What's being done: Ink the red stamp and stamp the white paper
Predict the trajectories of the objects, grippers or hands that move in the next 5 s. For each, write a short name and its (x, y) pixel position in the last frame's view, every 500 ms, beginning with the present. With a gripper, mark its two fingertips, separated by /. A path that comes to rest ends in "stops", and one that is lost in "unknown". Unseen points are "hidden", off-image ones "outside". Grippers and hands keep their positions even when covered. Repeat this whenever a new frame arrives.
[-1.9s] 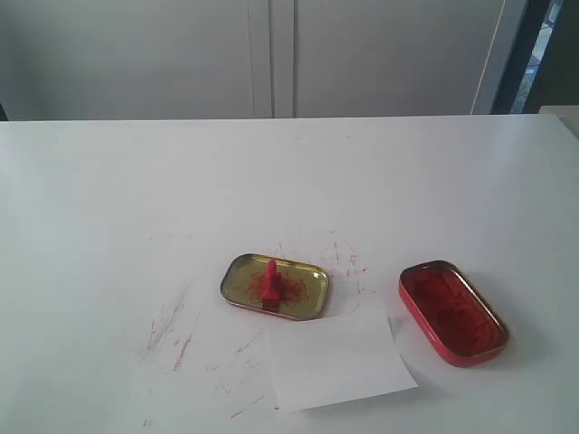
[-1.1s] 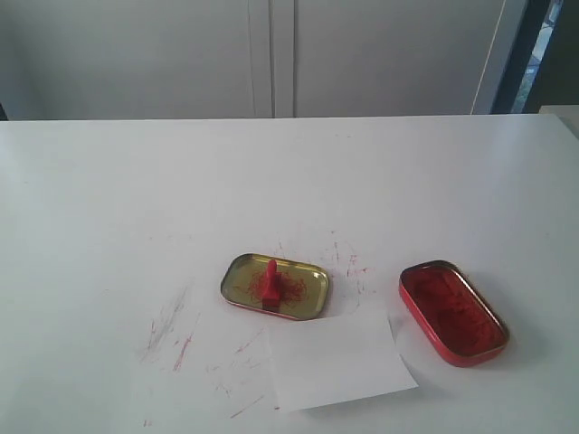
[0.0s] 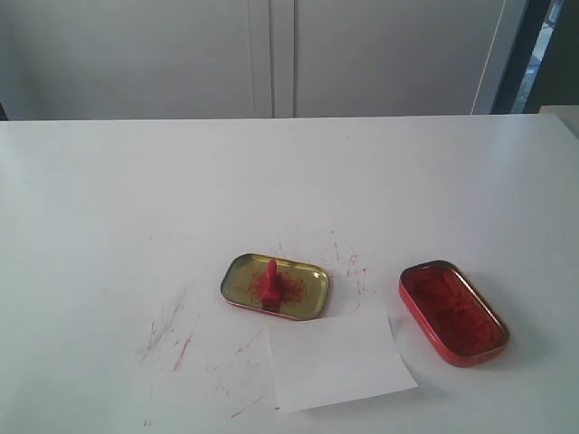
robot's right gripper: outside outside outside outside outside outside outside (554, 223)/(554, 223) (452, 225)/(452, 225) (309, 241)/(309, 241) (272, 248)/(272, 248)

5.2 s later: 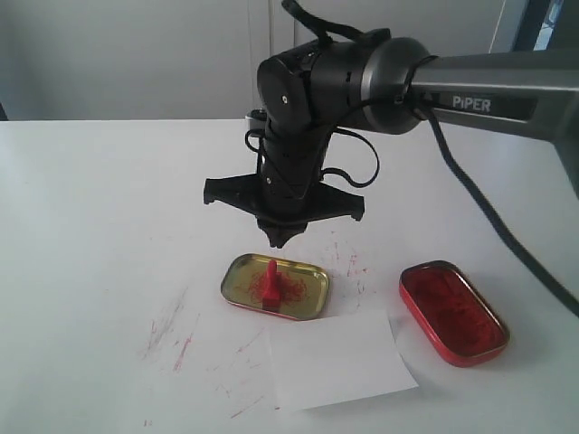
red stamp: (271, 286) (271, 286) (271, 286) (271, 286) (272, 286) (274, 286) (275, 271) (305, 257) (331, 258) (401, 264) (430, 278)
robot's right gripper: (275, 245)/(275, 245) (259, 268)/(284, 270) (263, 284)/(287, 285) (262, 287)/(286, 288) (262, 284)/(286, 285) (269, 284)/(279, 284) (270, 265)/(281, 265) (298, 254)/(308, 252) (319, 258)/(328, 253) (394, 261)/(404, 257) (451, 289)/(462, 285)

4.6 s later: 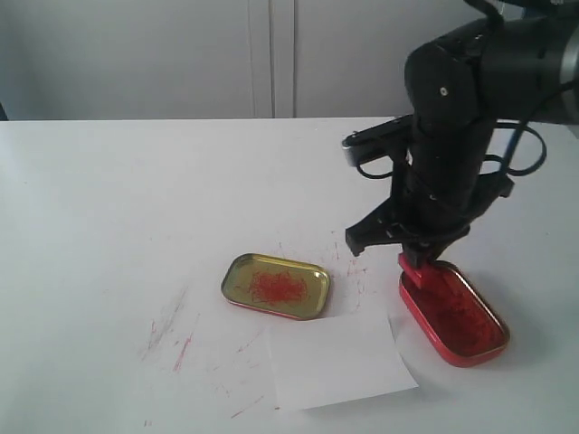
red stamp: (417, 266) (433, 281) (450, 296) (462, 302) (466, 298) (461, 308) (461, 313) (462, 316) (464, 317) stops
robot's right gripper: (410, 267)/(420, 263) (457, 290)/(468, 287) (457, 312)/(468, 310) (451, 301)/(462, 299) (452, 299)/(462, 297) (452, 310)/(462, 307) (452, 320)/(462, 317) (453, 318)/(463, 316) (457, 317)/(467, 314) (456, 318)/(466, 316) (455, 337)/(464, 334)

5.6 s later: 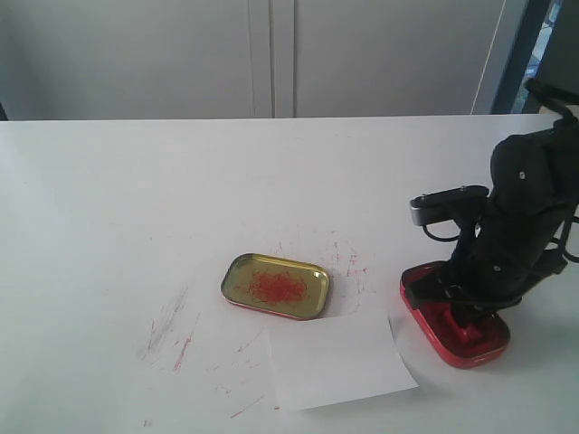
red stamp: (464, 322) (465, 300) (463, 298) (458, 302) (459, 307) (459, 309) (458, 308) (453, 308) (442, 306) (431, 304) (397, 315)
red ink pad tin: (455, 315) (456, 290) (454, 289) (450, 293) (450, 299) (449, 305) stops
robot's right gripper: (455, 326)/(465, 324) (457, 305)/(467, 302) (457, 304)/(467, 302) (450, 307)/(460, 305) (451, 313)/(461, 310) (452, 313)/(462, 311) (451, 312)/(461, 310) (453, 315)/(463, 313) (456, 308)/(466, 306) (435, 297)/(445, 295) (388, 327)/(398, 323)

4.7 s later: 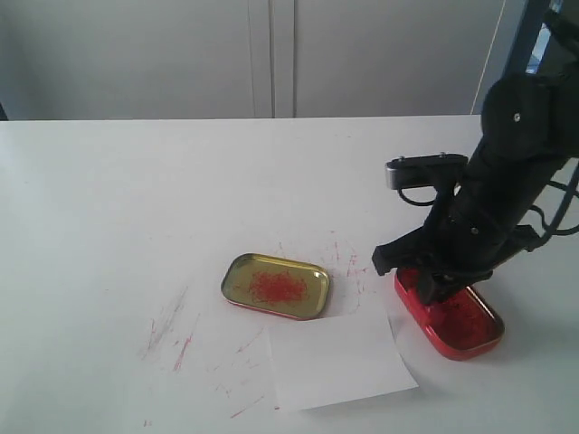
red stamp: (427, 303) (381, 321) (341, 336) (330, 346) (328, 351) stops
robot's right gripper: (418, 305)/(428, 303) (363, 324)/(373, 320) (324, 342)/(334, 336) (325, 346)/(335, 342) (323, 351)/(333, 346) (323, 354)/(333, 350) (327, 367)/(336, 362) (325, 372)/(335, 368) stops

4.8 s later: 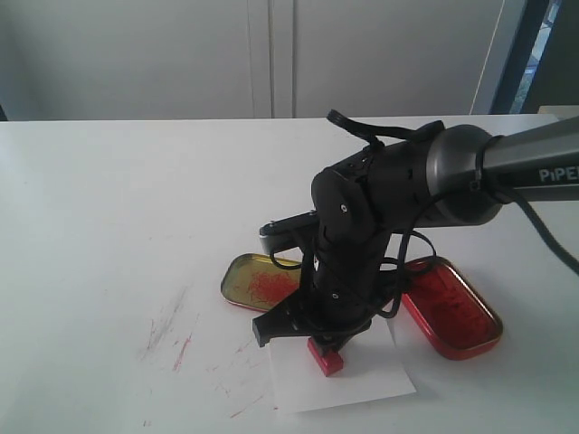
red stamp: (326, 352) (326, 352) (326, 352) (326, 352) (326, 352) (327, 354) (327, 347) (327, 338) (326, 332) (326, 340) (326, 348)
white paper sheet: (337, 363) (337, 363) (337, 363) (337, 363) (337, 363) (340, 365) (339, 358) (338, 350) (337, 344) (337, 353) (335, 358)
robot's right gripper: (325, 372)/(335, 368) (325, 372)/(334, 367) (325, 371)/(334, 367) (324, 370)/(334, 366) (323, 366)/(333, 361) (323, 360)/(333, 356) (333, 358)/(343, 354) (332, 353)/(342, 349) (321, 331)/(332, 328) (320, 341)/(331, 338) (319, 348)/(329, 345)

